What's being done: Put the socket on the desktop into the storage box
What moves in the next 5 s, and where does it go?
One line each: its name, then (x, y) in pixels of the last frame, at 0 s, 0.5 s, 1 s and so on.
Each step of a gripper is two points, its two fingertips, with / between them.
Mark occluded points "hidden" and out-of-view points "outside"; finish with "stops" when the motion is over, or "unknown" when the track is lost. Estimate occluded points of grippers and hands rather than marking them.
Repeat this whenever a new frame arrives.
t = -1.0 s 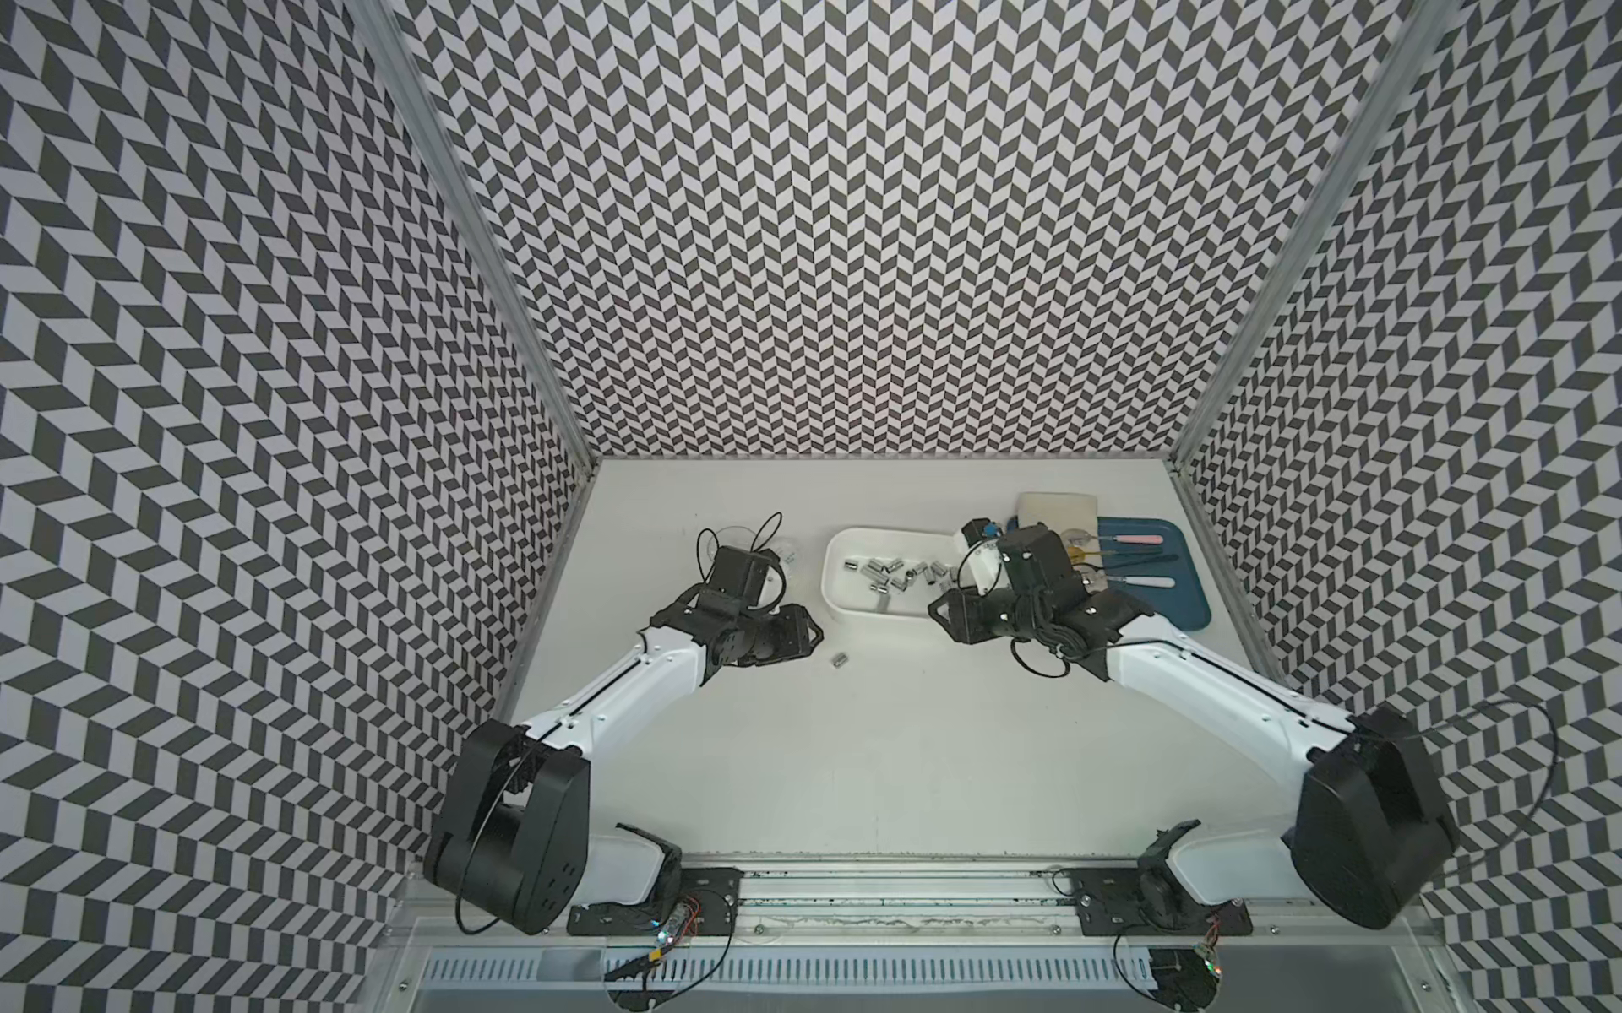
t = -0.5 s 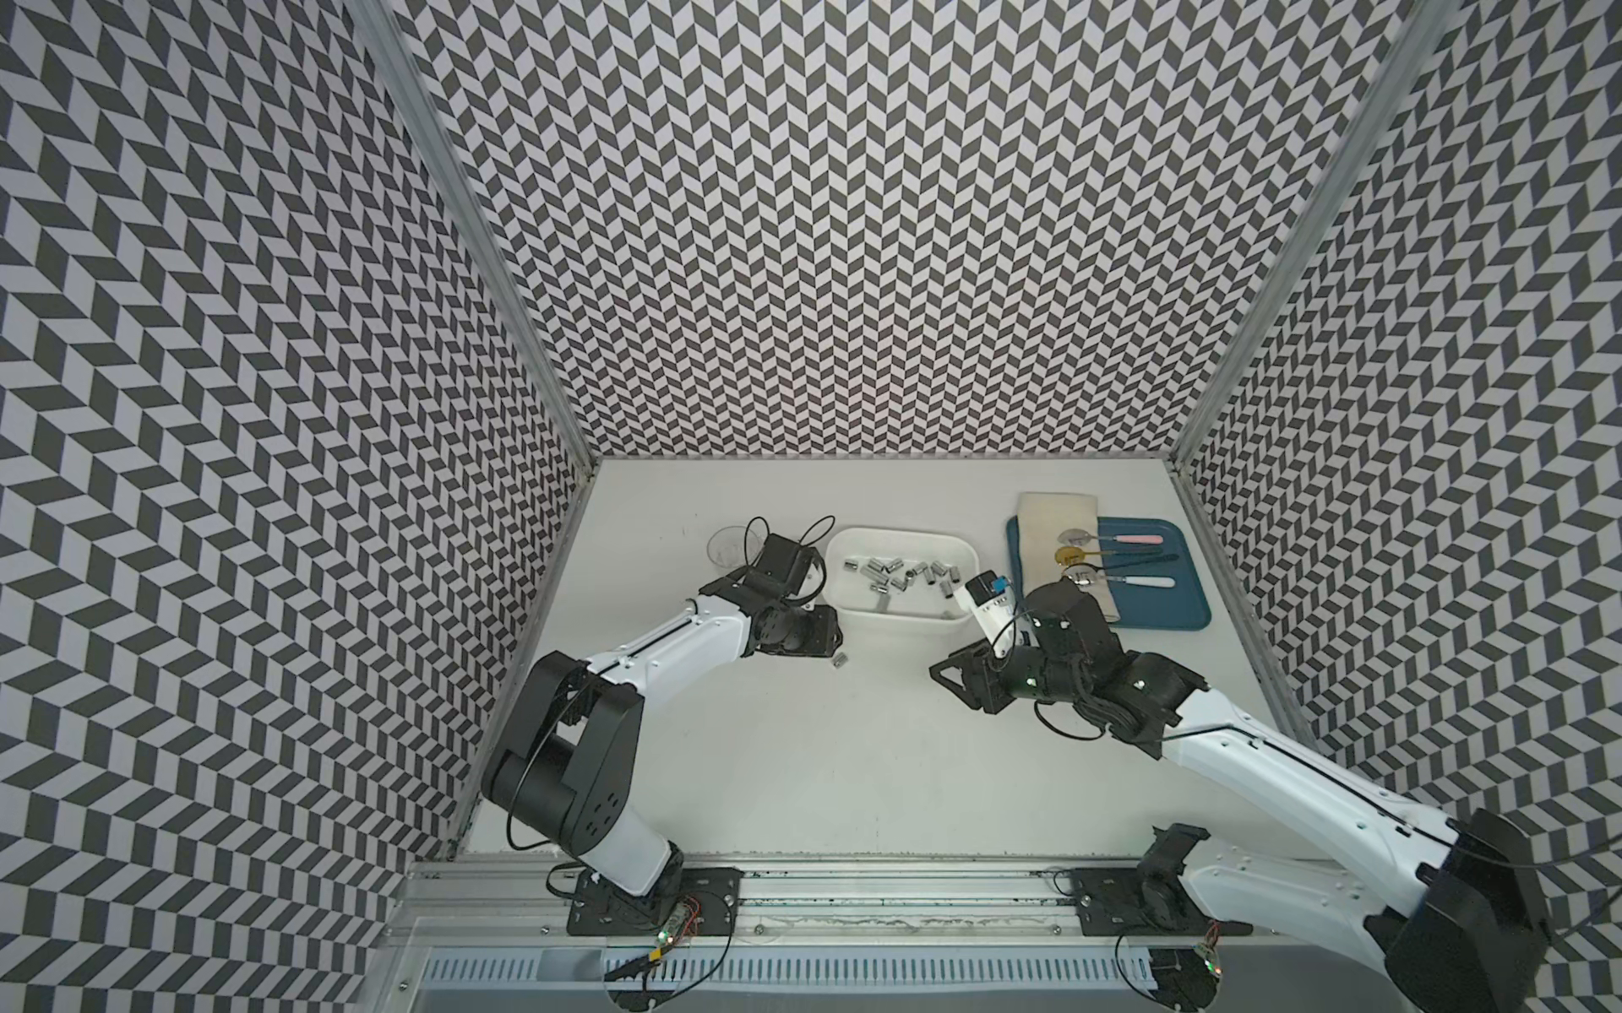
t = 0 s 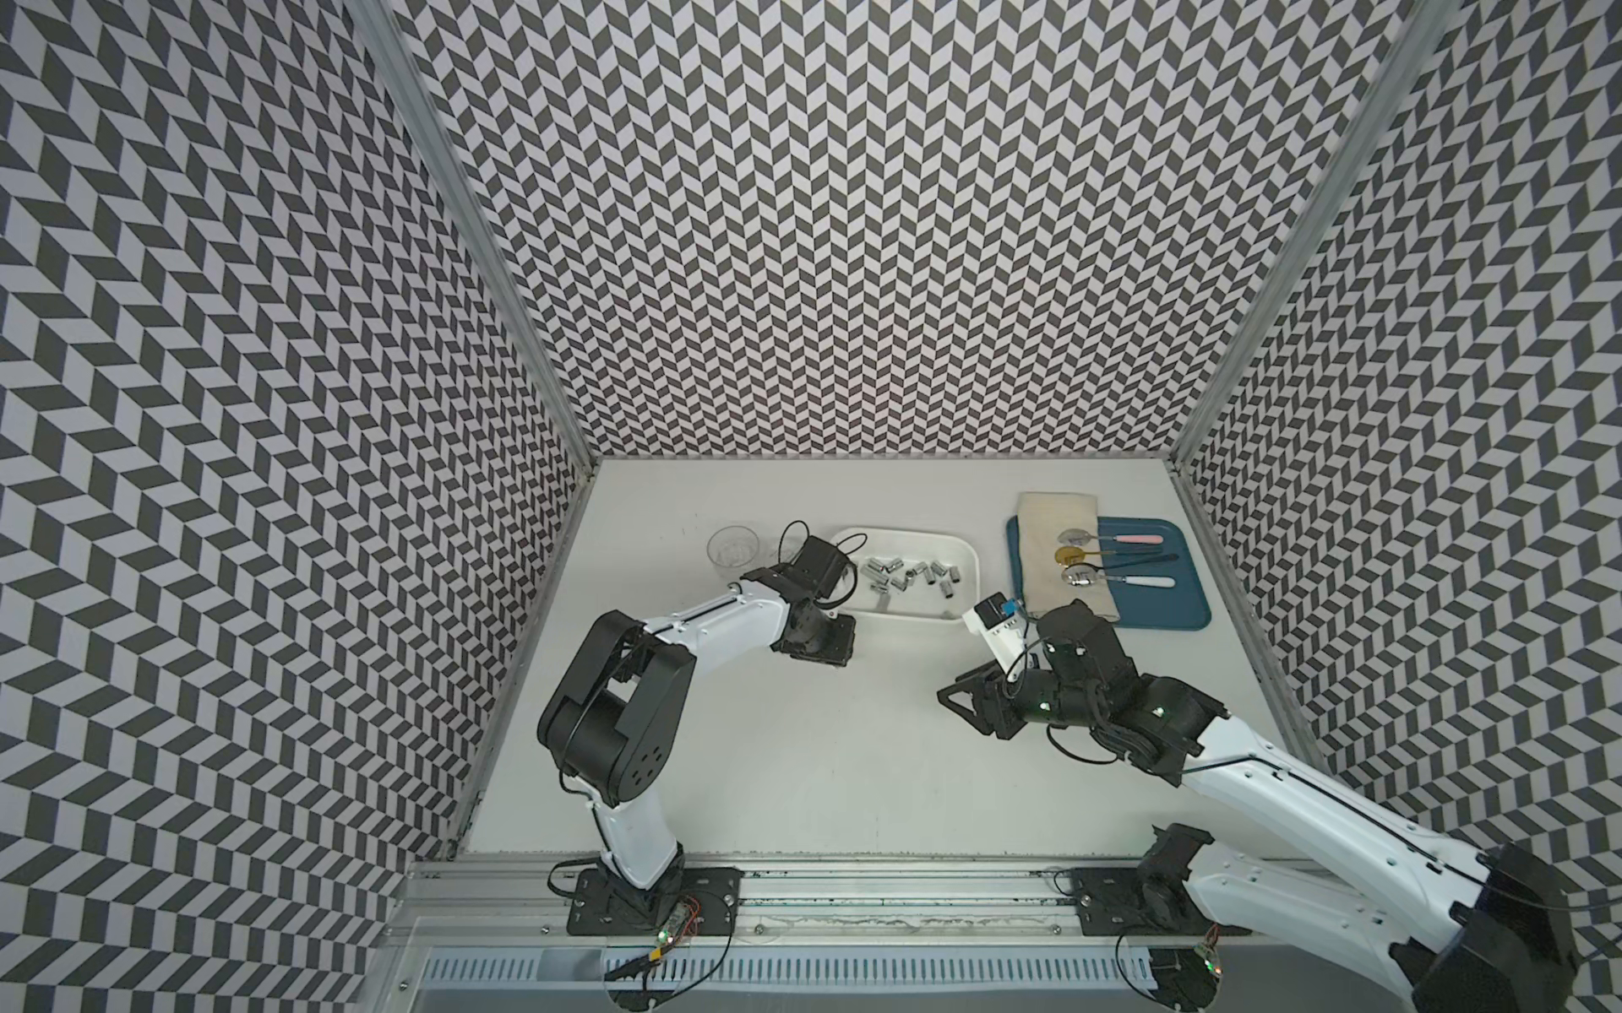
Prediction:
robot's left gripper: (827, 650)/(851, 654) (832, 659)/(850, 663) (832, 662)/(847, 666) (838, 659)/(847, 662) (838, 658)/(848, 661) (859, 622)/(869, 624) (890, 576)/(900, 578) (893, 548)/(903, 549) (882, 554)/(891, 555) stops

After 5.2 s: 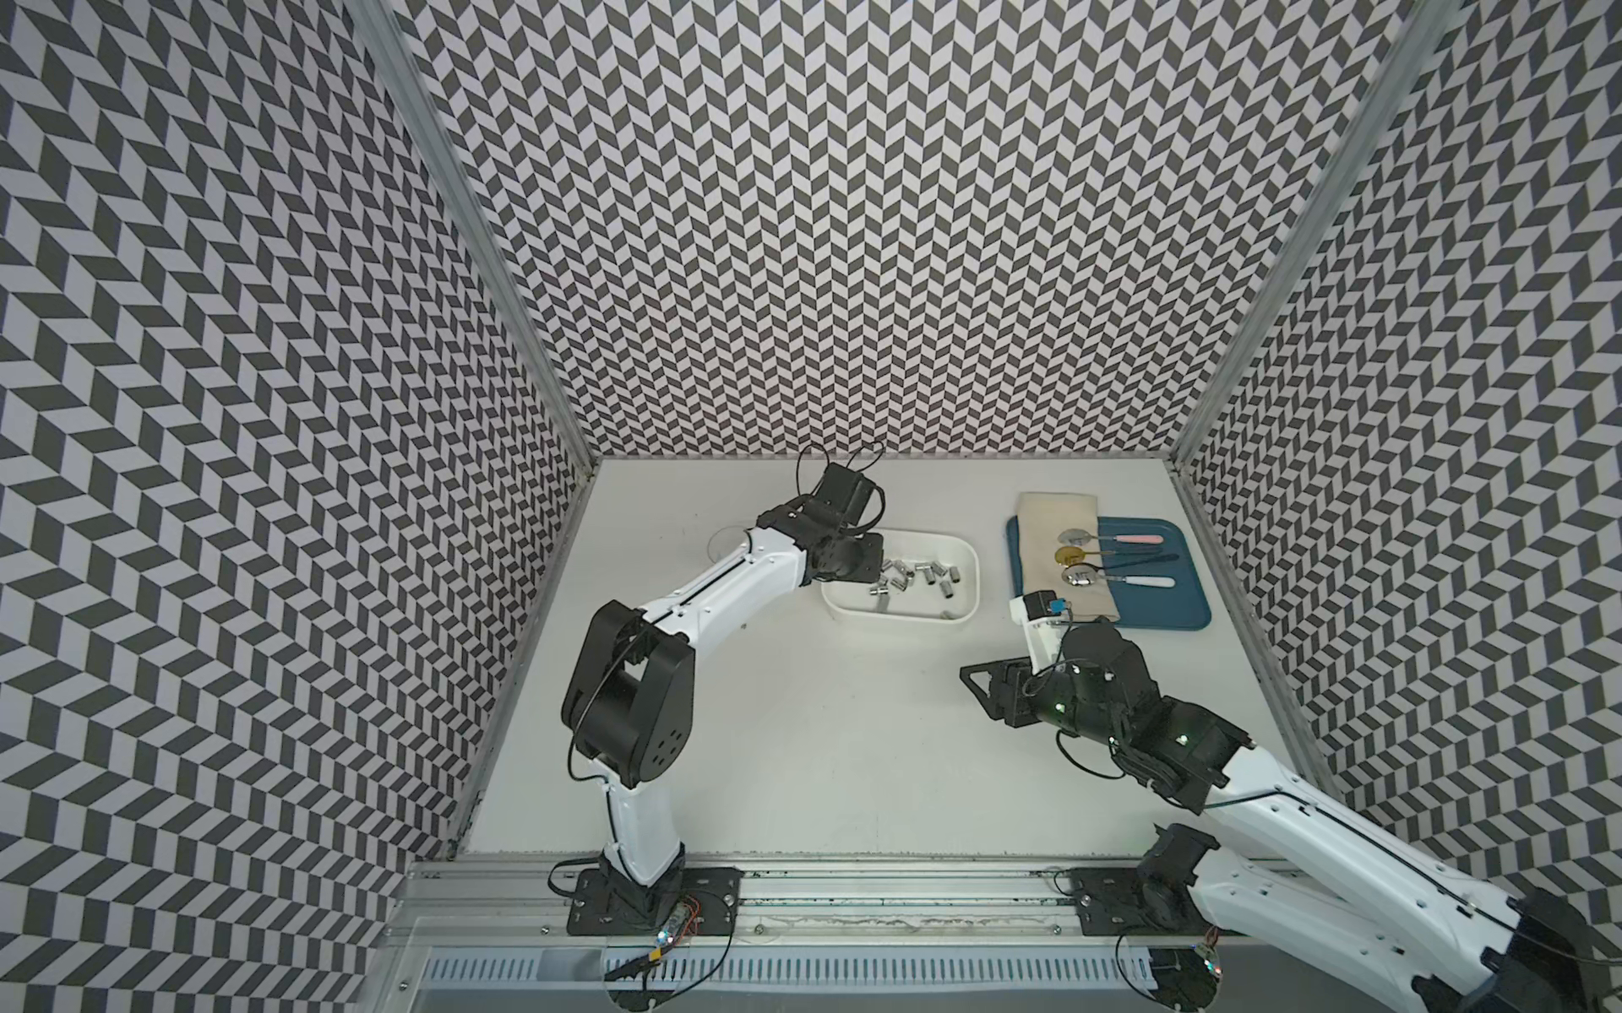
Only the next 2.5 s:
robot's left gripper: (853, 560)/(875, 562) (770, 568)/(830, 562) (685, 536)/(747, 520) (628, 588)/(690, 571) stops
robot's right gripper: (961, 672)/(989, 668) (958, 603)/(1013, 603) (1018, 534)/(1083, 548) (1116, 539)/(1183, 569) (1116, 599)/(1185, 624) (1092, 599)/(1161, 613)

